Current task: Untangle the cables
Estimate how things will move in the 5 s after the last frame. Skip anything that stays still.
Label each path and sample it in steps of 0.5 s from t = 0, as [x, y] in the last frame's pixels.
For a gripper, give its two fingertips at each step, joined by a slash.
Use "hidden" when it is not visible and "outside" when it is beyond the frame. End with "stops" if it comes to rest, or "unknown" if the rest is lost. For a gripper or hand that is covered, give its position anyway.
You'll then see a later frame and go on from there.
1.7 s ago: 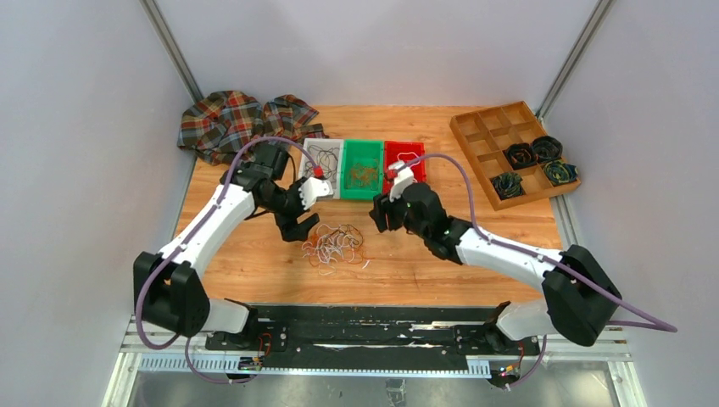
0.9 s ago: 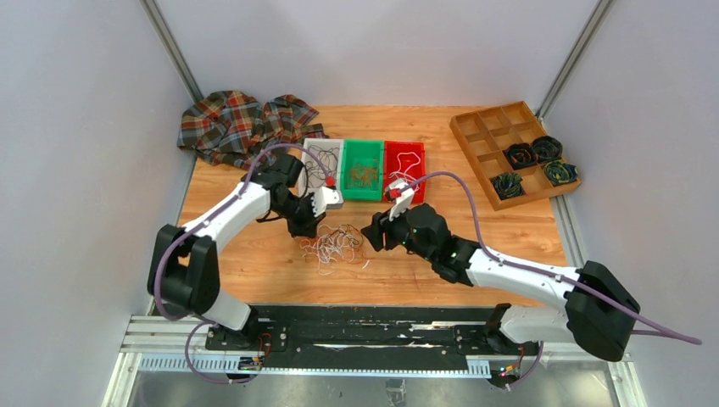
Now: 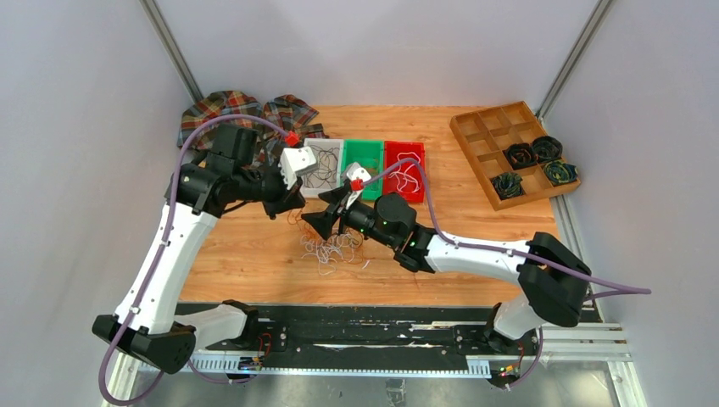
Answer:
orange cable: [304, 225] [304, 219] [304, 212] [302, 204] [302, 201] [298, 214] [299, 218] [306, 209] [300, 209] stops
robot's left gripper: [305, 203]/[305, 204] [308, 201]/[308, 201] [305, 173]/[305, 174] [293, 148]/[293, 148] [300, 169]/[300, 169] [303, 174]/[303, 175] [301, 174]/[301, 174] [300, 171]/[300, 171] stops
robot's right gripper: [302, 214]/[317, 196] [292, 201]/[309, 184] [302, 213]/[314, 203] [328, 232]/[335, 226] [319, 190]/[335, 168] [294, 201]/[300, 182] [290, 202]/[293, 190] [314, 216]/[320, 197] [303, 210]/[309, 192] [292, 205]/[296, 190] [307, 212]/[312, 193]

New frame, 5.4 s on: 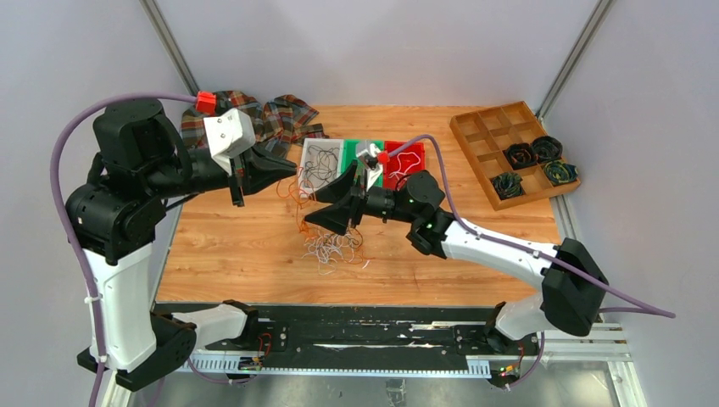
orange cable: [301, 206] [302, 202] [302, 197] [301, 187] [291, 160] [279, 132] [298, 152] [301, 155] [307, 153] [334, 163] [352, 160]
robot's left gripper: [297, 168]/[297, 168] [298, 166]/[298, 166] [298, 165]/[298, 165] [296, 156]/[296, 156] [286, 123]/[286, 123] [267, 85]/[267, 86] [288, 112]/[288, 113] [292, 116]/[292, 117] [288, 118]/[288, 119] [329, 126]/[330, 126] [349, 110]/[349, 110]
robot's right gripper: [305, 215]/[308, 197] [288, 205]/[289, 198] [285, 210]/[286, 206] [293, 225]/[294, 222] [309, 242]/[310, 240] [321, 251]/[322, 249] [309, 208]/[316, 197] [322, 205]/[323, 204] [342, 201]/[342, 200] [353, 162]/[354, 161] [364, 166]/[384, 160]

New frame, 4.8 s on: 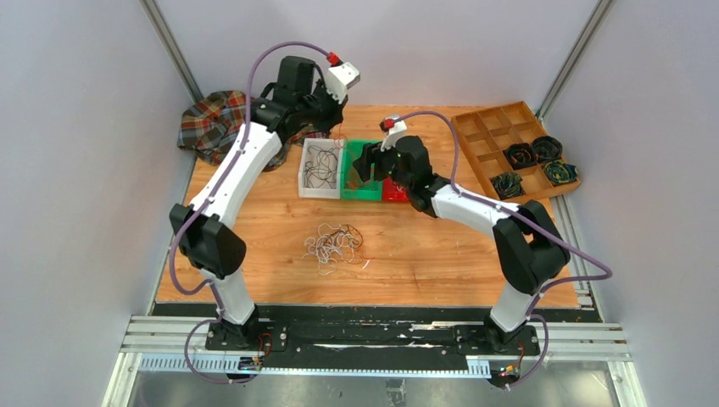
orange cable: [347, 162] [356, 157] [358, 139] [361, 163] [363, 174] stops
robot's left gripper: [342, 118]/[343, 119] [352, 103]/[352, 103] [356, 78]/[357, 78] [361, 149]/[361, 149] [365, 160]/[365, 160] [352, 133]/[371, 156] [292, 146]/[317, 169] [281, 157]/[307, 180] [282, 160]/[307, 184] stops
robot's right gripper: [353, 163]/[372, 157] [380, 177]/[397, 172] [389, 181]/[403, 177] [392, 185]/[405, 182] [396, 186]/[409, 183] [390, 197]/[407, 193] [357, 243]/[371, 234] [355, 247]/[364, 243] [358, 245]/[372, 238] [344, 254]/[351, 246] [348, 256]/[351, 253]

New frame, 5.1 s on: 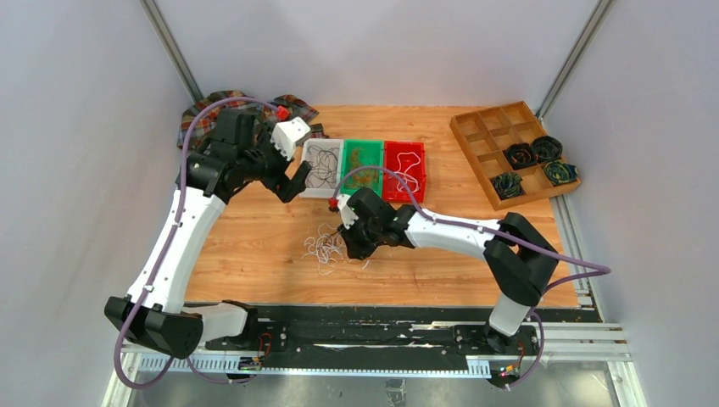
orange cable: [348, 245] [350, 244] [352, 242] [336, 217] [325, 198] [312, 174] [304, 158] [300, 148] [278, 126] [270, 113] [301, 130]
black cable: [344, 238] [342, 239] [338, 244] [336, 243] [322, 250] [323, 244] [323, 235] [322, 224] [332, 233] [335, 237] [336, 238]
white cable: [329, 246] [329, 246] [334, 248] [340, 247] [329, 246] [330, 233] [328, 226] [325, 223] [344, 248] [358, 258] [361, 253]
robot's left gripper: [282, 161]/[305, 186] [285, 165]/[307, 192] [298, 180]/[314, 208] [316, 197]/[323, 228] [318, 185]/[326, 206] [321, 183]/[321, 183] [312, 151]/[312, 151] [312, 147]/[312, 147] [289, 108]/[289, 109] [253, 67]/[253, 67] [292, 102]/[292, 103]
robot's right gripper: [349, 256]/[351, 254] [348, 245]/[348, 244] [343, 232]/[343, 232] [317, 179]/[317, 178] [309, 149]/[309, 148] [316, 149]/[319, 146] [334, 196]/[349, 176] [304, 198]/[313, 181] [316, 227]/[326, 214] [321, 239]/[334, 227] [319, 200]/[338, 181]

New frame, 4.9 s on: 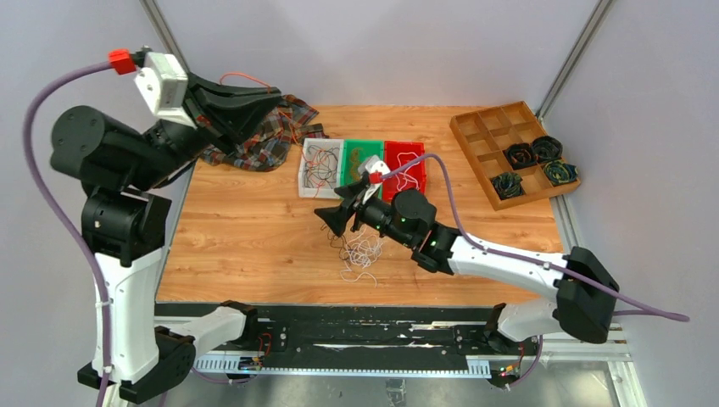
orange cable: [286, 127] [335, 138] [360, 145] [362, 163] [363, 173] stops
robot's left gripper: [281, 90]/[281, 90] [333, 112]/[334, 112] [365, 112]/[365, 112] [371, 136]/[371, 137] [364, 168]/[364, 168] [361, 167]/[373, 178] [353, 167]/[373, 183] [367, 138]/[377, 149] [366, 162]/[369, 166] [348, 158]/[363, 179] [324, 201]/[331, 221]
robot's right gripper: [315, 209]/[333, 191] [357, 191]/[379, 180] [394, 197]/[418, 191] [398, 208]/[421, 203] [395, 218]/[418, 212] [395, 216]/[418, 210] [395, 216]/[419, 210] [396, 215]/[419, 209] [397, 214]/[420, 209] [394, 212]/[418, 206] [389, 205]/[412, 196]

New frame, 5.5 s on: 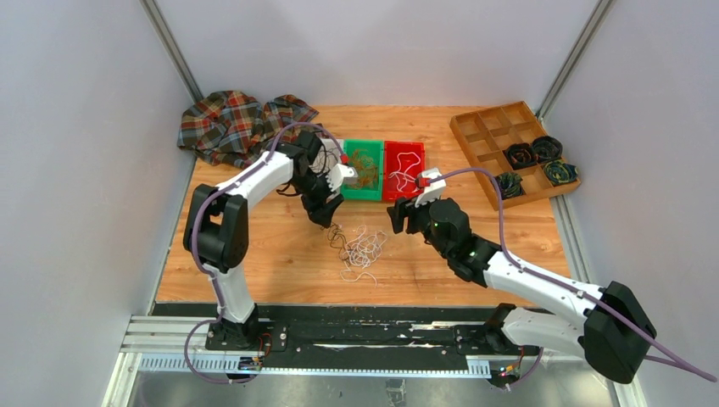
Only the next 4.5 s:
black cable: [336, 238] [337, 238] [337, 237] [338, 239] [337, 229] [334, 212] [325, 189] [323, 181] [323, 174] [322, 169]
white cable: [362, 252] [362, 252] [362, 252] [362, 252] [362, 251] [351, 245] [330, 238] stops
robot's left gripper: [324, 211]/[330, 226] [334, 221]/[334, 221] [331, 195]/[335, 205] [331, 216]/[342, 228] [342, 222]/[344, 223] [336, 187]/[337, 188] [327, 176]/[327, 176] [318, 164]/[319, 164] [315, 149]/[315, 150] [322, 147]/[323, 147]
robot's right gripper: [389, 207]/[410, 199] [389, 209]/[407, 203] [377, 197]/[396, 188] [374, 201]/[394, 191] [380, 202]/[395, 195] [364, 204]/[384, 192] [323, 203]/[343, 183] [321, 205]/[341, 185] [366, 197]/[392, 180] [375, 199]/[402, 185]

